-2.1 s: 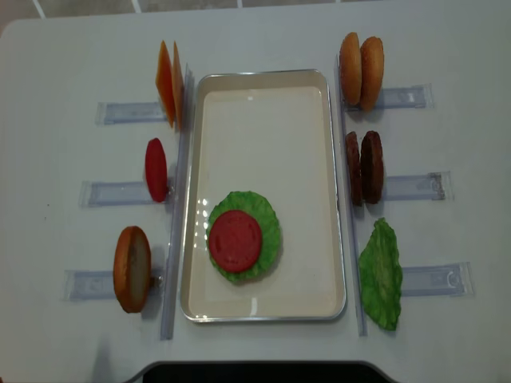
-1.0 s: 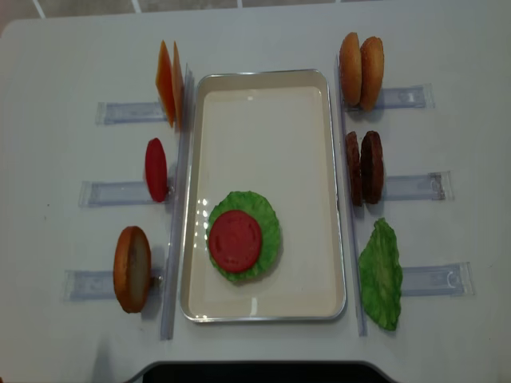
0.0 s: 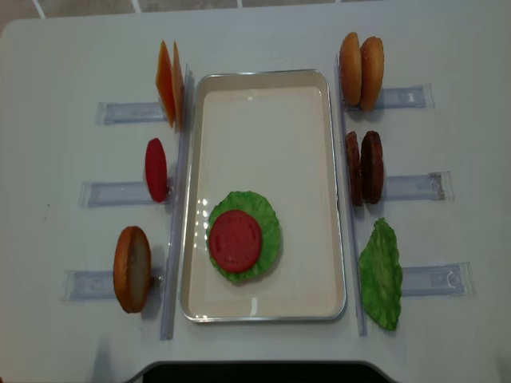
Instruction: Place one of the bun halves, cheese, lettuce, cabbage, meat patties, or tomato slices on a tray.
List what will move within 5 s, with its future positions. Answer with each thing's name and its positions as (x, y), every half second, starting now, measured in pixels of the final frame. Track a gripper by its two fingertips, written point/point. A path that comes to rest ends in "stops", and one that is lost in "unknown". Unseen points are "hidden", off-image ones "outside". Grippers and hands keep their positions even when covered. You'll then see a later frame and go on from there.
black robot gripper: outside outside outside (417, 144)/(458, 148) (388, 150)/(427, 152) (359, 155)/(396, 155) (338, 159)/(374, 158) (335, 158)/(371, 158) (332, 157)/(368, 157) (331, 158)/(367, 158) (332, 164)/(367, 162)

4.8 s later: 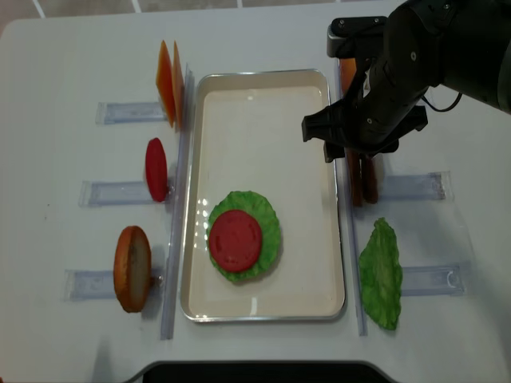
brown meat patty: (354, 168) (354, 168) (354, 168) (355, 161) (356, 154) (330, 164) (281, 191) (232, 218) (236, 222) (243, 225) (239, 227)
black robot gripper: (331, 160)/(367, 160) (333, 167)/(366, 165) (335, 173)/(365, 171) (342, 163)/(365, 162) (350, 152)/(364, 151) (331, 160)/(338, 159) (287, 187)/(289, 183) (244, 214)/(240, 207) (248, 218)/(245, 212) (255, 221)/(252, 215) (250, 223)/(245, 218)

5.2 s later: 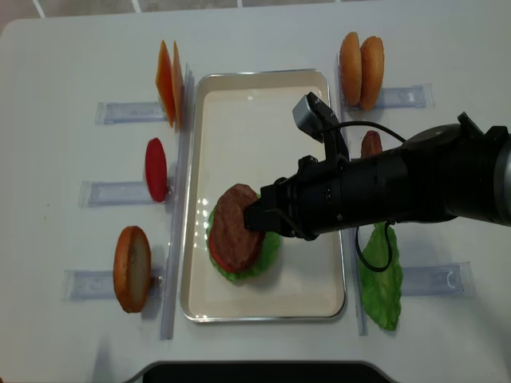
brown meat patty: (239, 227) (236, 228) (225, 232) (230, 228) (232, 226) (235, 230) (239, 230) stops
black robot gripper: (249, 223)/(244, 217) (247, 224)/(243, 218) (238, 227)/(233, 221) (242, 223)/(238, 217) (244, 221)/(239, 215) (248, 227)/(237, 219) (254, 231)/(232, 219) (262, 208)/(242, 193) (345, 206)/(328, 189) outside outside

